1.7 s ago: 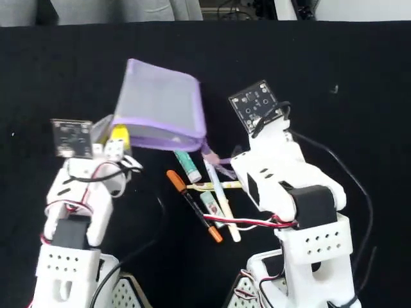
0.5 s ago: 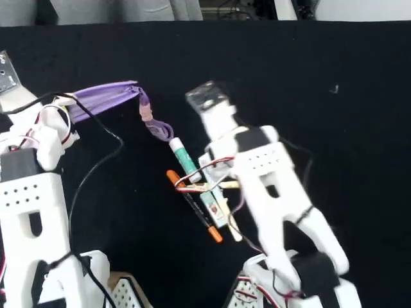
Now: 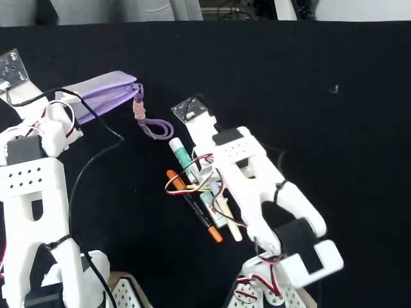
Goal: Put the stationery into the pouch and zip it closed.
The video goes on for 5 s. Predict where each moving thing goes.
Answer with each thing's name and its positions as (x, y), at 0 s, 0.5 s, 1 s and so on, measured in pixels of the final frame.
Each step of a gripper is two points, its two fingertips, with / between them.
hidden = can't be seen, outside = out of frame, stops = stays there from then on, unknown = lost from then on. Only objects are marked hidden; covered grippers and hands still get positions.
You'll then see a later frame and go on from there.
purple mesh pouch: (98, 98) (98, 98) (100, 97) (103, 96) (106, 95) (103, 79) (114, 78) (111, 66) (109, 70) (111, 72) (127, 75)
white and cream pen: (221, 198) (221, 199) (214, 186) (204, 170) (195, 154) (207, 142) (222, 144) (225, 137) (227, 135) (229, 130) (240, 119)
left gripper: (72, 116)/(69, 109) (72, 116)/(69, 109) (74, 114)/(71, 108) (76, 113)/(73, 107) (78, 112)/(76, 105) (73, 98)/(70, 92) (84, 96)/(82, 89) (82, 83)/(80, 77) (81, 86)/(78, 80) (82, 88)/(80, 81) (99, 88)/(96, 82)
right gripper: (205, 176)/(222, 167) (208, 175)/(217, 171) (200, 163)/(207, 160) (189, 149)/(196, 145) (178, 134)/(185, 130) (191, 121)/(198, 117) (207, 123)/(215, 119) (212, 115)/(220, 112) (214, 112)/(221, 109) (216, 106)/(224, 103) (229, 93)/(237, 91)

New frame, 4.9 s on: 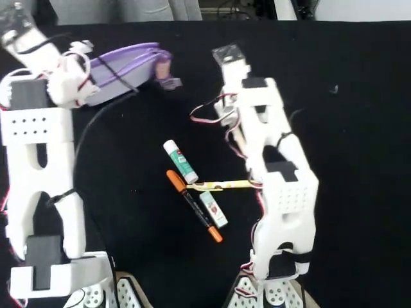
purple mesh pouch: (121, 74) (148, 81) (175, 89) (188, 93) (186, 92) (185, 92) (185, 92) (184, 94) (188, 95) (194, 96) (200, 98)
white and cream pen: (235, 126) (259, 94) (283, 63) (278, 44) (270, 46) (258, 60) (246, 71) (236, 64) (223, 73) (211, 87) (198, 100)
left gripper: (94, 87)/(91, 81) (118, 93)/(116, 87) (143, 100)/(142, 93) (155, 102)/(154, 96) (153, 102)/(151, 95) (152, 101)/(150, 95) (152, 102)/(150, 96) (151, 107)/(149, 100) (154, 109)/(153, 102) (160, 110)/(158, 104) (165, 112)/(164, 105)
right gripper: (223, 100)/(231, 98) (251, 65)/(260, 63) (278, 30)/(288, 29) (275, 9)/(286, 8) (266, 6)/(281, 4) (249, 20)/(267, 18) (234, 34)/(251, 30) (225, 33)/(241, 30) (213, 48)/(230, 44) (200, 68)/(218, 63) (187, 89)/(206, 81)

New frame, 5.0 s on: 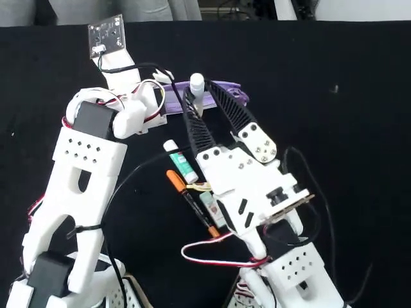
purple mesh pouch: (200, 98) (200, 97) (200, 96) (201, 97) (201, 97) (202, 95) (199, 91) (195, 89) (190, 94) (182, 92) (171, 88)
white and cream pen: (198, 100) (199, 89) (200, 78) (198, 72) (196, 67) (199, 64) (200, 73) (199, 85) (188, 100) (181, 99) (170, 95)
left gripper: (165, 112)/(164, 105) (165, 112)/(164, 105) (165, 112)/(164, 105) (166, 112)/(165, 106) (167, 113)/(165, 106) (166, 112)/(165, 106) (164, 111)/(163, 105) (161, 110)/(160, 103) (156, 109)/(155, 103) (148, 107)/(147, 100) (138, 103)/(136, 97)
right gripper: (187, 89)/(206, 81) (187, 75)/(205, 68) (187, 61)/(204, 55) (185, 55)/(201, 50) (183, 50)/(198, 45) (189, 47)/(204, 43) (190, 46)/(208, 39) (196, 43)/(220, 33) (231, 32)/(265, 26) (258, 53)/(289, 42) (240, 107)/(261, 92)

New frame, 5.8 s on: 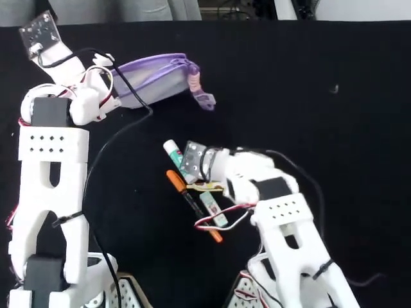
purple mesh pouch: (152, 81) (152, 81) (152, 81) (154, 81) (158, 82) (163, 83) (178, 86) (197, 90) (204, 96) stops
white and cream pen: (153, 89) (153, 89) (153, 89) (154, 89) (159, 90) (163, 90) (178, 92) (196, 95) (202, 100) stops
yellow patterned pen: (231, 185) (229, 183) (229, 181) (230, 170) (242, 124) (253, 78) (255, 68) (253, 67) (227, 74) (211, 73) (204, 69)
green and white glue stick: (181, 161) (180, 157) (179, 153) (179, 150) (183, 145) (186, 141) stops
left gripper: (121, 98)/(118, 92) (121, 98)/(118, 92) (121, 98)/(118, 92) (123, 98)/(120, 92) (127, 99)/(125, 93) (131, 101)/(129, 94) (145, 102)/(143, 96) (161, 104)/(160, 98) (167, 108)/(166, 101) stops
right gripper: (212, 193)/(217, 171) (210, 188)/(214, 171) (209, 183)/(212, 171) (212, 170)/(214, 162) (226, 118)/(232, 112) (241, 67)/(251, 61) (244, 60)/(259, 55) (245, 65)/(265, 61) (221, 73)/(239, 70) (205, 69)/(221, 64) (200, 65)/(231, 62)

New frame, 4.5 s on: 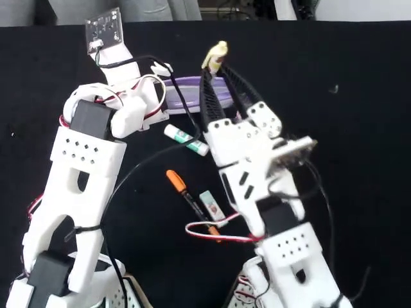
purple mesh pouch: (204, 96) (202, 98) (202, 98) (197, 95) (186, 93) (162, 86) (135, 78) (114, 70) (111, 67) stops
white and cream pen: (202, 100) (201, 103) (201, 103) (196, 102) (185, 102) (162, 95) (137, 87) (116, 80) stops
yellow patterned pen: (211, 73) (204, 69) (204, 69) (196, 76) (182, 91) (158, 88) (131, 80) (111, 74) stops
left gripper: (168, 108)/(166, 101) (167, 108)/(166, 102) (167, 108)/(166, 102) (161, 106)/(159, 99) (150, 103)/(149, 97) (129, 98)/(127, 91) (106, 91)/(103, 85) (87, 84)/(84, 78) (87, 74)/(84, 67) (87, 70)/(83, 64) (88, 70)/(85, 64)
right gripper: (205, 69)/(221, 64) (200, 65)/(231, 62) (200, 65)/(237, 51) (199, 72)/(236, 57) (189, 72)/(221, 61) (186, 100)/(213, 89) (184, 135)/(209, 124) (182, 167)/(204, 156) (178, 186)/(196, 173) (178, 194)/(196, 182) (183, 189)/(196, 180)

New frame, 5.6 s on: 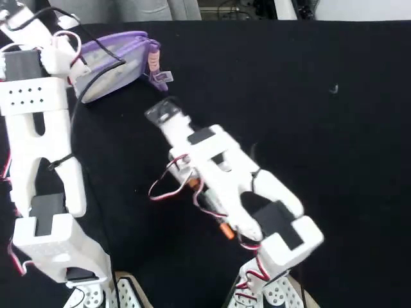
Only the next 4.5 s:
purple mesh pouch: (112, 66) (152, 78) (163, 82) (169, 82) (175, 82) (192, 83) (204, 93) (202, 92) (198, 89) (196, 87)
white and cream pen: (116, 80) (152, 92) (163, 97) (168, 95) (174, 92) (190, 92) (202, 105) (201, 107) (198, 105) (196, 105)
yellow patterned pen: (114, 75) (151, 88) (161, 92) (166, 91) (172, 88) (188, 88) (200, 100) (199, 102) (195, 100) (193, 99)
orange and black marker: (207, 202) (226, 180) (233, 135) (238, 100) (243, 68) (258, 72) (250, 65) (233, 64) (217, 65) (207, 66)
left gripper: (89, 71)/(86, 64) (126, 78)/(123, 71) (135, 80)/(134, 74) (144, 82)/(142, 76) (153, 84)/(152, 78) (170, 89)/(170, 82) (176, 92)/(176, 86) (173, 92)/(173, 85) (168, 90)/(167, 84) (164, 89)/(163, 83)
right gripper: (188, 183)/(196, 178) (209, 152)/(218, 147) (216, 104)/(231, 97) (234, 70)/(254, 64) (256, 40)/(281, 37) (281, 50)/(306, 45) (270, 41)/(293, 37) (251, 37)/(272, 34) (231, 36)/(251, 34) (220, 36)/(239, 33)

